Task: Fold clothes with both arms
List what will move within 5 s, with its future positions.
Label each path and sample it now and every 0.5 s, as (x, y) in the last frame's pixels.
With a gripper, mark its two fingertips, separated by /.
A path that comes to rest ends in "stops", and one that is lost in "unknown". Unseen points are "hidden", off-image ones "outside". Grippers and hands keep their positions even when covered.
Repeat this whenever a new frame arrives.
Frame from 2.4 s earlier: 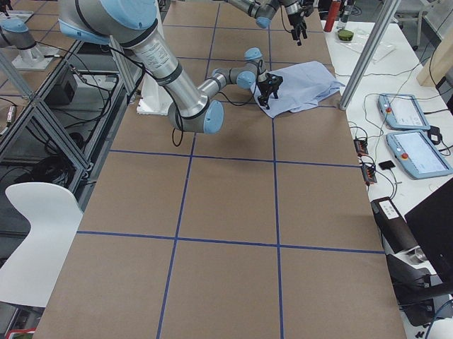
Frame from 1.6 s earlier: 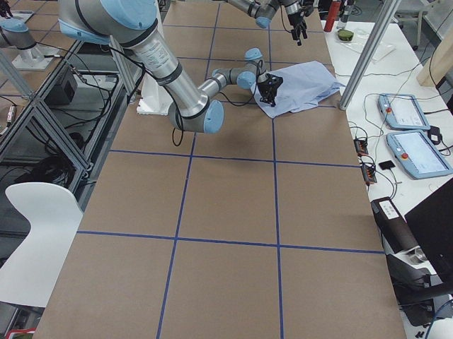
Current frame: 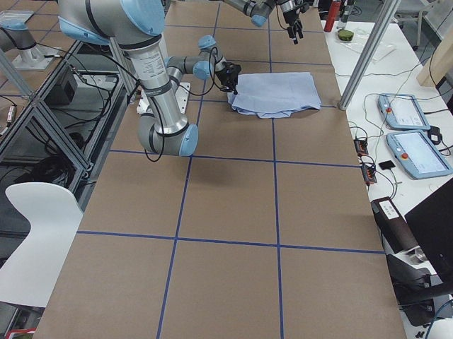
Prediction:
robot's left gripper: (302, 39)/(297, 44) (286, 45)/(282, 49) (263, 52)/(259, 54) (241, 61)/(239, 63) (230, 71)/(231, 73) (229, 78)/(230, 80) (227, 80)/(228, 82) (225, 82)/(226, 83) stops
robot's right gripper: (239, 95)/(239, 95) (231, 94)/(230, 95) (241, 88)/(235, 97) (247, 88)/(240, 102) (248, 89)/(242, 103) (248, 89)/(242, 103) (248, 89)/(241, 103) (248, 90)/(241, 103) (245, 95)/(236, 108) (240, 103)/(230, 114) (236, 106)/(226, 117)

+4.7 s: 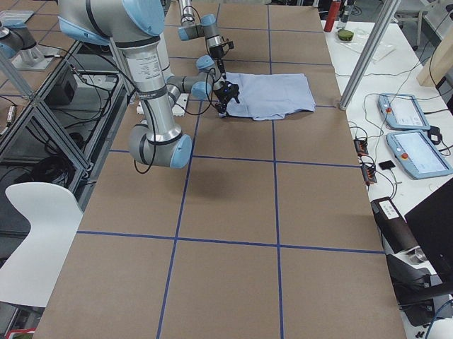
light blue shirt: (267, 95) (267, 95) (267, 95) (267, 94) (265, 93) (256, 93) (239, 97) (239, 99) (247, 102) stops
robot's left gripper: (225, 80)/(225, 80) (225, 79)/(225, 79) (225, 79)/(225, 79) (225, 79)/(225, 79) (224, 76)/(224, 76) (221, 69)/(221, 69) (212, 53)/(212, 53) (224, 61)/(224, 61) (256, 71)/(256, 71) (272, 82)/(272, 82) (275, 80)/(275, 85)
robot's right gripper: (238, 104)/(228, 115) (236, 105)/(226, 116) (236, 103)/(227, 113) (235, 105)/(231, 109) (234, 104)/(234, 104) (226, 94)/(225, 94) (209, 80)/(209, 80) (231, 79)/(231, 80) (258, 91)/(258, 91) (267, 103)/(267, 103) (272, 101)/(268, 107)

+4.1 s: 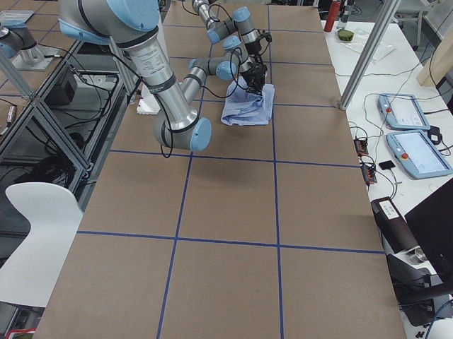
robot's left gripper: (262, 74)/(262, 74) (274, 84)/(274, 84) (276, 77)/(275, 83) (274, 57)/(269, 63) (268, 31)/(261, 38) (267, 5)/(259, 13) outside/(253, 3) outside outside/(241, 0) outside outside
robot's right gripper: (262, 94)/(262, 95) (268, 104)/(267, 105) (274, 97)/(269, 106) (277, 93)/(273, 106) (275, 113)/(276, 128) (258, 170)/(264, 190) (224, 204)/(226, 228) (220, 203)/(222, 227) stops

